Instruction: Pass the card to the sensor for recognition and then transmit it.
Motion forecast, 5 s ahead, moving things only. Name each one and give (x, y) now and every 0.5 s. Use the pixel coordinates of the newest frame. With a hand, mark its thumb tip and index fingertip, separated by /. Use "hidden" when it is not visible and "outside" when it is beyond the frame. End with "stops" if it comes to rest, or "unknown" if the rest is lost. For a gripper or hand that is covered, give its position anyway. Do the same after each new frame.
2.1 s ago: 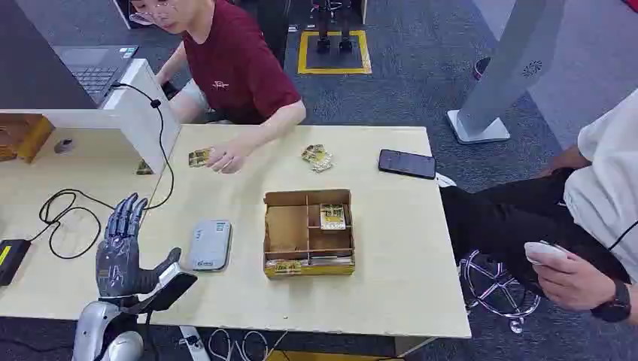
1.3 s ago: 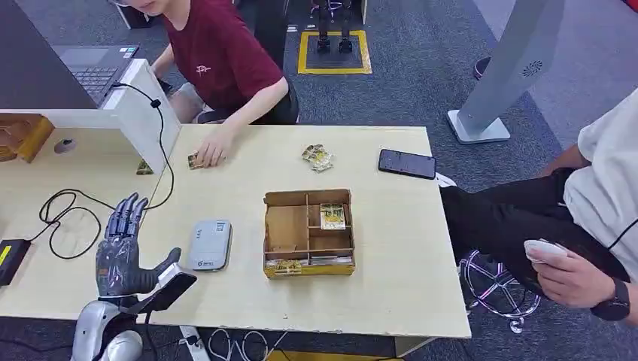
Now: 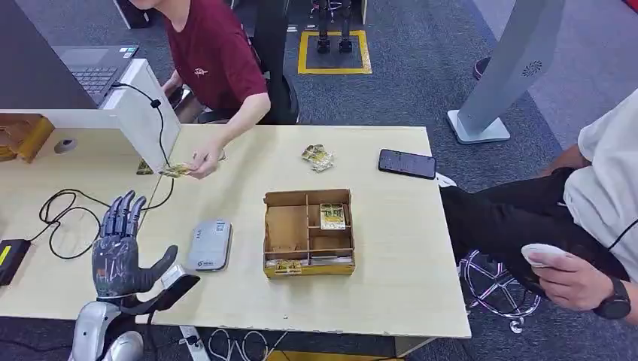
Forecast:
yellow printed card: (176, 171) (176, 221) (162, 230) (159, 226) (164, 228) (183, 235) (203, 239) (208, 237) (211, 240) (206, 242) (198, 223)
white handheld controller: (548, 258) (549, 258) (552, 258) (551, 257) (545, 253) (530, 247) (514, 240) (496, 241) (489, 253) (503, 240) (507, 230)
robot hand: (174, 247)/(144, 197) (170, 247)/(143, 196) (161, 240)/(149, 205) (155, 229)/(159, 221) (157, 229)/(160, 221) (174, 238)/(176, 229) (191, 242)/(194, 232) (197, 240)/(200, 230) (200, 242)/(202, 231) (196, 242)/(199, 229) (187, 223)/(189, 211)
human hand (red-shirted person's reaching hand) on the left: (192, 165)/(188, 174) (188, 205)/(185, 214) (177, 215)/(174, 229) (180, 198)/(179, 212) (200, 156)/(198, 167) (201, 145)/(198, 162) (203, 147)/(200, 160) (203, 147)/(200, 160) (203, 147)/(200, 160) (203, 147)/(200, 160) (208, 149)/(206, 161)
far-left human hand (red-shirted person's other hand): outside outside outside outside (157, 73)/(153, 79) (147, 60)/(144, 66) (152, 73)/(148, 78) outside outside outside outside
human hand (with wristwatch) on the right: (553, 250)/(528, 256) (557, 250)/(532, 257) (558, 248)/(536, 258) (551, 243)/(532, 258) (543, 241)/(521, 257) (529, 236)/(506, 252) (513, 229)/(492, 246) (494, 230)/(475, 245) (485, 241)/(470, 258) (501, 228)/(482, 244) (506, 215)/(486, 232)

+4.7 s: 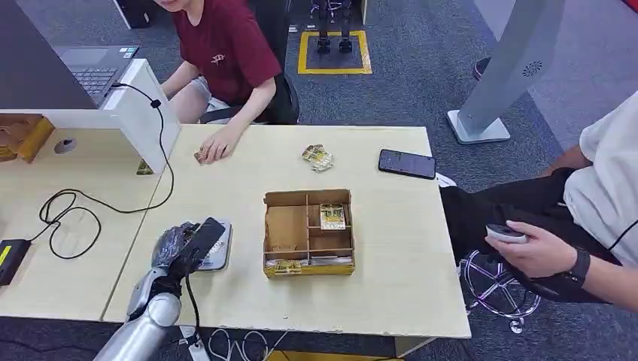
yellow printed card: (204, 242) (193, 210) (182, 182) (171, 175) (172, 176) (187, 166) (202, 157) (207, 154) stops
white handheld controller: (508, 235) (507, 226) (505, 219) (503, 223) (506, 223) hidden hidden hidden (604, 232) (562, 206) (555, 196)
robot hand: (194, 241)/(197, 228) (182, 210)/(183, 199) (170, 184)/(168, 174) (161, 179)/(154, 168) (163, 182)/(150, 168) (176, 192)/(150, 163) (188, 202)/(149, 157) (200, 250)/(159, 188) (210, 325)/(178, 275) (234, 337)/(225, 291) (261, 337)/(261, 290)
human hand (red-shirted person's reaching hand) on the left: (203, 147)/(200, 160) (211, 150)/(210, 161) (210, 155)/(213, 166) (187, 163)/(189, 178) (194, 164)/(188, 176) (201, 158)/(200, 169) (208, 151)/(212, 162) (209, 148)/(208, 160) (201, 142)/(207, 161) (199, 144)/(202, 157) (198, 143)/(202, 156)
far-left human hand (red-shirted person's other hand): outside outside (184, 83)/(180, 91) outside outside outside (186, 79)/(184, 87) (179, 85)/(174, 92) (198, 97)/(197, 105) (198, 115)/(194, 123) outside
human hand (with wristwatch) on the right: (507, 222)/(486, 238) (505, 210)/(486, 228) (502, 202)/(485, 221) (497, 209)/(484, 226) (512, 210)/(497, 227) (561, 210)/(548, 228) (610, 211)/(599, 230) (632, 222)/(621, 239) (605, 224)/(590, 223) (563, 197)/(551, 197) (558, 187)/(544, 188)

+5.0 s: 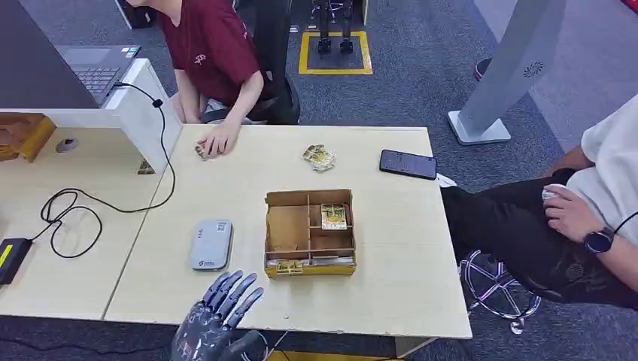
white handheld controller: (555, 196) (543, 186) (529, 183) (515, 183) (513, 183) (510, 183) (510, 183) (510, 183) (510, 183) (517, 179) (524, 174)
robot hand: (261, 337)/(261, 290) (278, 321)/(297, 286) (293, 301)/(316, 267) (296, 291)/(318, 256) (297, 286)/(317, 249) (297, 281)/(317, 242) (298, 275)/(312, 249) (297, 271)/(305, 261) stops
human hand (with wristwatch) on the right: (558, 187)/(544, 188) (546, 179)/(530, 179) (531, 176)/(516, 177) (518, 177)/(502, 178) (516, 178)/(500, 179) (513, 179)/(497, 180) (514, 179)/(498, 180) (514, 179)/(498, 180) (515, 178)/(500, 179) (519, 176)/(504, 177) (526, 171)/(511, 171)

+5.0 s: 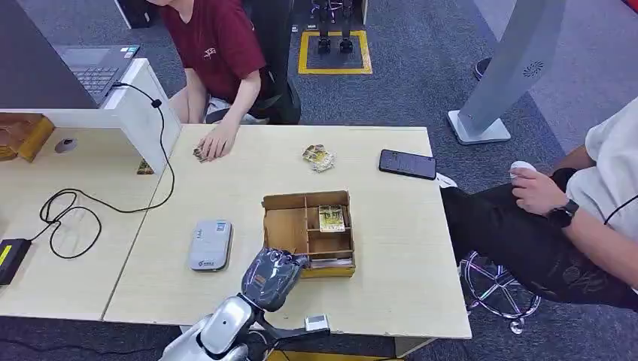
yellow printed card: (208, 152) (208, 152) (208, 152) (208, 152) (208, 152) (208, 152) (208, 152) (211, 150) (253, 174) (277, 185) (239, 166)
yellow printed card: hidden hidden hidden hidden (276, 305) (283, 343) hidden hidden hidden hidden hidden
white handheld controller: (524, 174) (528, 172) (529, 172) (532, 172) (536, 169) (548, 170) (561, 179) (554, 176) (536, 179) (528, 180) (526, 178)
robot hand: (297, 269)/(306, 261) (297, 263)/(304, 256) (294, 257)/(300, 248) (296, 258)/(305, 230) (299, 267)/(304, 219) (297, 264)/(298, 209) (294, 274)/(296, 219) (291, 305)/(302, 253) (298, 304)/(308, 252) (302, 296)/(312, 244) (304, 294)/(315, 242)
human hand (red-shirted person's reaching hand) on the left: (199, 145)/(201, 157) (201, 139)/(201, 153) (209, 144)/(211, 158) (209, 145)/(213, 162) (209, 146)/(213, 163) (213, 147)/(217, 163) (208, 142)/(208, 163) (209, 142)/(205, 159) (248, 166)/(252, 183) (270, 178)/(277, 197) (233, 159)/(232, 175)
human hand (with wristwatch) on the right: (526, 171)/(511, 171) (531, 169)/(516, 170) (531, 168)/(515, 169) (533, 168)/(518, 168) (537, 166)/(522, 165) (549, 168)/(533, 165) (562, 175)/(548, 173) (556, 173)/(541, 171) (538, 175)/(523, 174) (530, 176)/(514, 176) (528, 174)/(512, 174)

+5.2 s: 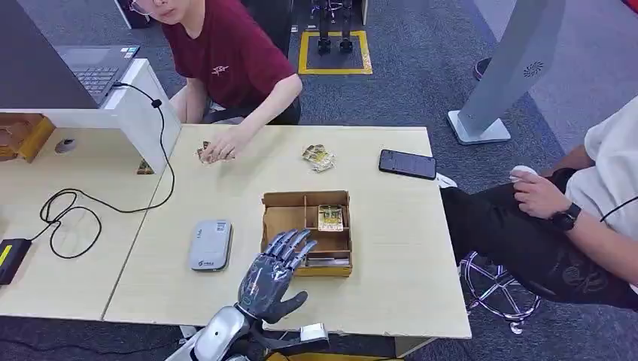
white handheld controller: (524, 178) (520, 176) (519, 172) (520, 166) (521, 160) (515, 161) (509, 164) (509, 166) (511, 166) (512, 166) (542, 143)
robot hand: (304, 294)/(316, 242) (301, 284)/(312, 233) (305, 282)/(316, 231) (314, 285)/(326, 233) (323, 288)/(336, 235) (328, 289)/(341, 235) (327, 284)/(340, 230) (324, 282)/(336, 229) (320, 283)/(333, 233) (317, 271)/(324, 254) (317, 267)/(322, 258)
human hand (red-shirted person's reaching hand) on the left: (206, 147)/(201, 160) (201, 145)/(198, 159) (210, 155)/(209, 168) (229, 173)/(229, 182) (247, 190)/(250, 197) (257, 202)/(261, 207) (257, 202)/(263, 209) (255, 200)/(262, 207) stops
human hand (with wristwatch) on the right: (526, 174)/(510, 173) (522, 172)/(507, 171) (521, 168)/(506, 167) (522, 162)/(508, 160) (524, 156)/(509, 154) (518, 157)/(503, 155) (511, 161)/(496, 160) (511, 163)/(496, 162) (513, 164)/(500, 163) (515, 164)/(501, 163) (545, 142)/(530, 140)

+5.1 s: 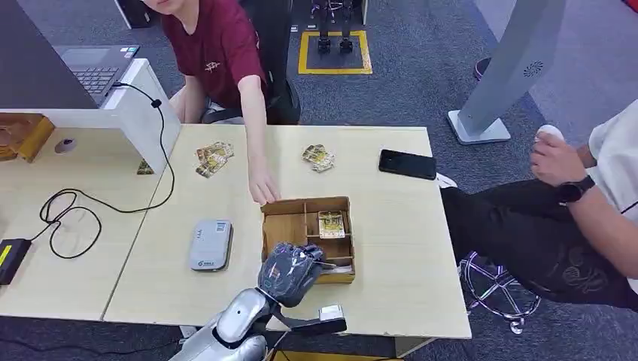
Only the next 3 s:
yellow printed card: (321, 263) (317, 232) (293, 187) (268, 161) (255, 156) (232, 153) (214, 153)
white handheld controller: (549, 138) (539, 129) (493, 132) (475, 148) (473, 175) hidden hidden
robot hand: (317, 267)/(322, 257) (313, 234)/(314, 224) (287, 188)/(287, 178) (263, 164)/(266, 153) (249, 162)/(251, 143) (184, 168)/(168, 131) (126, 176)/(92, 123)
human hand (red-shirted person's reaching hand) on the left: (252, 195)/(261, 204) (260, 187)/(275, 194) (268, 169)/(288, 173) (269, 156)/(277, 162) (258, 150)/(258, 161) (235, 148)/(233, 164) (216, 149)/(216, 167)
human hand (with wristwatch) on the right: (552, 137)/(537, 135) (545, 127)/(528, 125) (499, 131)/(481, 131) (481, 147)/(463, 148) (479, 173)/(459, 175) outside outside

